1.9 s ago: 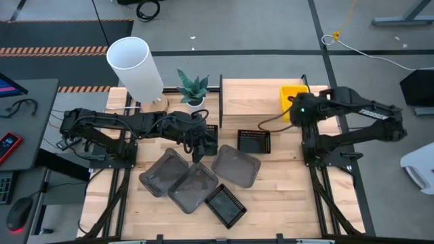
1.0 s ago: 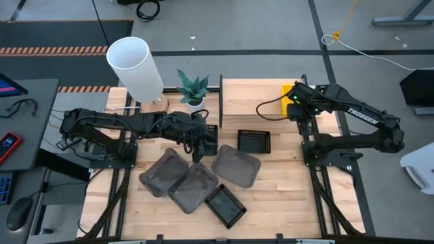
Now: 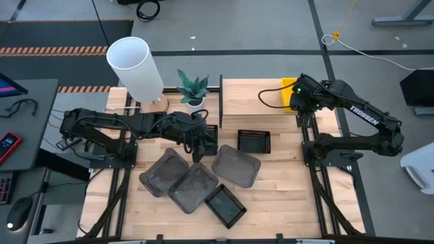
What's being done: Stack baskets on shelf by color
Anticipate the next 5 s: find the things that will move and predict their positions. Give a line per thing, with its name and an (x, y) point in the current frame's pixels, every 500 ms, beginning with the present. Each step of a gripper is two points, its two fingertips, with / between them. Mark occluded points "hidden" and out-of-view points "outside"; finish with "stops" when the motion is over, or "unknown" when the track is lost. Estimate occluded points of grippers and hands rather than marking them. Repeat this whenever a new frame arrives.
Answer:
robot's left gripper: (217, 141)/(218, 146) (215, 145)/(216, 151) (205, 154)/(206, 160) (201, 160)/(202, 166) (195, 172)/(196, 178) (193, 177)/(194, 183) (186, 197)/(187, 204) (182, 207)/(187, 209) (173, 209)/(177, 209) (174, 205)/(179, 205) (178, 208)/(183, 207)
robot's right gripper: (299, 111)/(300, 105) (294, 106)/(297, 100) (280, 124)/(281, 118) (265, 147)/(264, 140) (259, 167)/(257, 161) (256, 179)/(252, 173) (257, 162)/(255, 155) (257, 151)/(256, 144) (256, 158)/(256, 151) (257, 163)/(255, 156) (256, 165)/(254, 158)

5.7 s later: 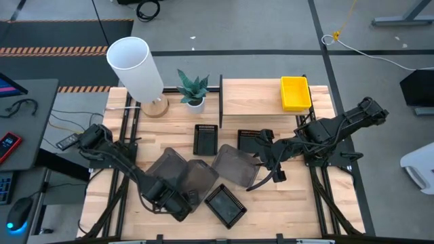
translucent gray container: (196, 186) (196, 186) (194, 189) (190, 194) (189, 196) (189, 196) (189, 196) (189, 196) (189, 196) (191, 195) (194, 193)
robot's left gripper: (182, 208)/(187, 207) (180, 206)/(185, 205) (177, 207)/(188, 205) (172, 217)/(182, 217) (181, 210)/(188, 209) (175, 209)/(182, 209) (164, 205)/(171, 206) (159, 209)/(169, 209) (163, 206)/(171, 205) (169, 207)/(171, 207) (169, 205)/(169, 205)

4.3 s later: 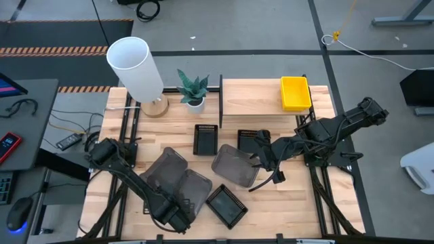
translucent gray container: (190, 195) (192, 195) (199, 188) (213, 176) (223, 164) (226, 163) (232, 163) stops
robot's left gripper: (167, 207)/(172, 207) (169, 207)/(170, 207) (172, 196)/(172, 196) (198, 153)/(198, 154) (221, 135)/(221, 135) (222, 141)/(222, 142) (221, 139)/(221, 140) (229, 137)/(229, 137) (228, 142)/(228, 143) (227, 142)/(226, 144) (223, 138)/(223, 144)
robot's right gripper: (252, 167)/(250, 159) (252, 167)/(250, 159) (249, 166)/(246, 159) (246, 123)/(247, 115) (253, 103)/(256, 96) (250, 107)/(253, 99) (245, 112)/(248, 105) (245, 113)/(248, 106) stops

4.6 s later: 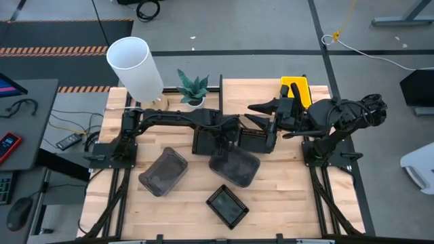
translucent gray container: (163, 171) (163, 171) (163, 171) (163, 171) (163, 171) (163, 173) (164, 176) (164, 180) (164, 180) (164, 180) (176, 175)
robot's left gripper: (226, 141)/(226, 145) (220, 143)/(220, 149) (213, 148)/(213, 153) (197, 158)/(197, 161) (174, 174)/(173, 176) (153, 187)/(148, 194) (143, 190)/(139, 196) (175, 201)/(175, 205) (182, 174)/(183, 175) (179, 154)/(178, 162) (172, 158)/(172, 162)
robot's right gripper: (245, 114)/(247, 107) (245, 116)/(247, 108) (257, 117)/(259, 110) (258, 121)/(260, 114) (258, 122)/(260, 114) (257, 124)/(259, 117) (252, 128)/(254, 121) stops

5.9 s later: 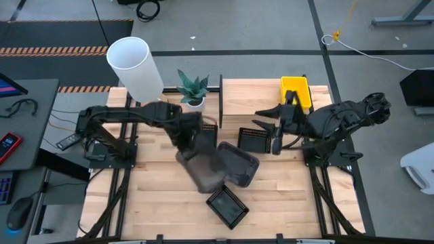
translucent gray container: (234, 164) (234, 164) (234, 164) (233, 162) (232, 162) (232, 162) (232, 162) (232, 162) (235, 158) (245, 140) (255, 112)
translucent gray container: (202, 164) (233, 158) (232, 161) (233, 161) (232, 161) (232, 161) (232, 161) (232, 161) (235, 157) (245, 139) (255, 110)
translucent gray container: (234, 165) (234, 165) (234, 165) (233, 163) (232, 162) (232, 162) (232, 162) (232, 162) (235, 158) (245, 141) (254, 112)
black slotted basket: (254, 140) (254, 140) (254, 140) (254, 140) (254, 140) (254, 140) (254, 140) (254, 140) (265, 133) (280, 121) (280, 121)
robot's left gripper: (189, 150)/(189, 150) (214, 151)/(214, 151) (213, 154)/(213, 154) (211, 151)/(213, 153) (206, 144)/(210, 148) (203, 123)/(205, 128) (196, 115)/(198, 120) stops
robot's right gripper: (252, 120)/(254, 113) (274, 104)/(275, 97) (274, 110)/(275, 103) (274, 117)/(274, 110) (261, 147)/(261, 140) (253, 169)/(251, 158) (249, 182)/(243, 169) (251, 182)/(246, 172) (247, 176)/(246, 176) (254, 173)/(254, 173) (261, 133)/(261, 133)

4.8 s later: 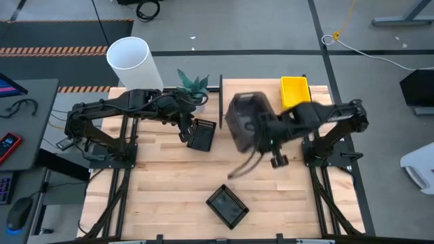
translucent gray container: (252, 122) (260, 96) (269, 86) stops
translucent gray container: (252, 121) (260, 95) (269, 85) stops
translucent gray container: (251, 123) (260, 97) (269, 87) stops
robot's right gripper: (259, 148)/(259, 147) (265, 120)/(264, 119) (269, 107)/(269, 106) (271, 110)/(271, 105) (272, 109)/(273, 101) (265, 111)/(268, 100) (279, 126)/(284, 117) (278, 141)/(285, 136) (276, 137)/(284, 133) (279, 135)/(286, 131) (274, 146)/(280, 142)

